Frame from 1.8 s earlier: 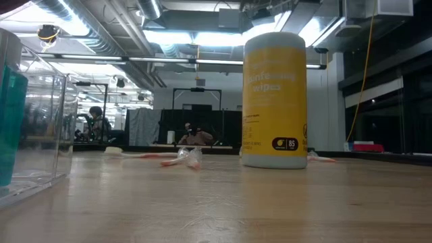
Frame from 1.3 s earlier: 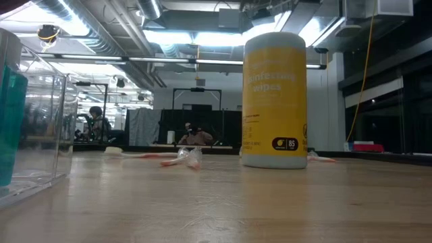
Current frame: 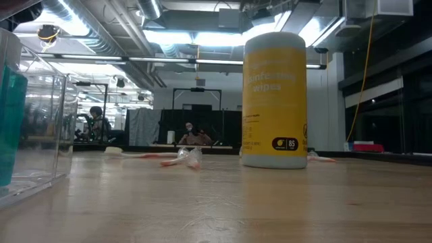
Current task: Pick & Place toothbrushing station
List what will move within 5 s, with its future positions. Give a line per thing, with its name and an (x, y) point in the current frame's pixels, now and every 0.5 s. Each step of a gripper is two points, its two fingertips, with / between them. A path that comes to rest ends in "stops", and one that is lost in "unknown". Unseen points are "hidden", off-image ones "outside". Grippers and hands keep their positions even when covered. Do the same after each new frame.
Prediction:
right gripper: outside outside outside outside outside outside outside outside outside (285, 96)/(300, 104) (283, 113)/(300, 120)

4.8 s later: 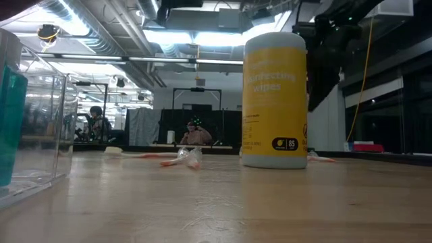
wrapped toothbrush: (265, 155) (265, 155) (265, 155) (265, 155) (265, 155) (264, 155) (264, 153) hidden (242, 22) hidden hidden
right gripper: (293, 107)/(311, 112) (267, 122)/(285, 131) (271, 128)/(293, 138) (275, 141)/(296, 149) (278, 150)/(295, 156) (282, 153)/(289, 156) (272, 150)/(277, 152) (269, 102)/(272, 104) (256, 32)/(260, 33) outside outside

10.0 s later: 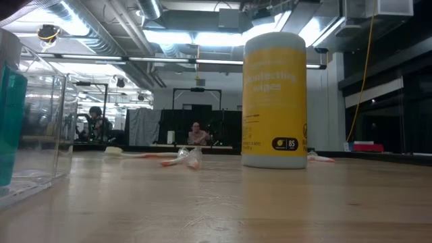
wrapped orange and white toothbrush: (312, 159) (312, 159) (312, 159) (312, 159) (312, 159) (311, 157) (306, 149) (301, 140) (297, 134) hidden hidden
right gripper: outside outside (277, 82)/(293, 88) (280, 109)/(297, 114) (286, 135)/(303, 140) (290, 145)/(305, 149) (291, 140)/(302, 143) (291, 135)/(298, 137) (287, 121)/(291, 123) (265, 72)/(269, 74) (257, 47)/(261, 48)

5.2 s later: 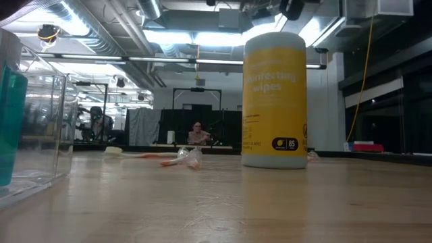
wrapped toothbrush: (12, 16) (12, 16) (12, 16) (12, 16) (12, 16) (12, 16) (12, 16) (12, 16) (20, 13) (26, 11) (25, 12)
wrapped orange and white toothbrush: hidden hidden hidden hidden hidden hidden (92, 37) (58, 30) (32, 31) (43, 39) (59, 45)
clear plastic organizer: (28, 123) (28, 123) (28, 123) (28, 123) (28, 123) (28, 123) (28, 123) (28, 123) (38, 123) (47, 124) (47, 124)
teal mouthwash bottle: (4, 109) (4, 109) (4, 109) (4, 109) (4, 109) (4, 109) (4, 109) (4, 109) (13, 111) (20, 112) (20, 112)
right gripper: (258, 43)/(262, 45) (257, 41)/(261, 42) (255, 39)/(259, 40) (254, 38)/(258, 39) outside outside (107, 12)/(113, 14) (76, 7)/(83, 9) (48, 14)/(57, 17) (56, 20)/(65, 24) (72, 14)/(82, 19)

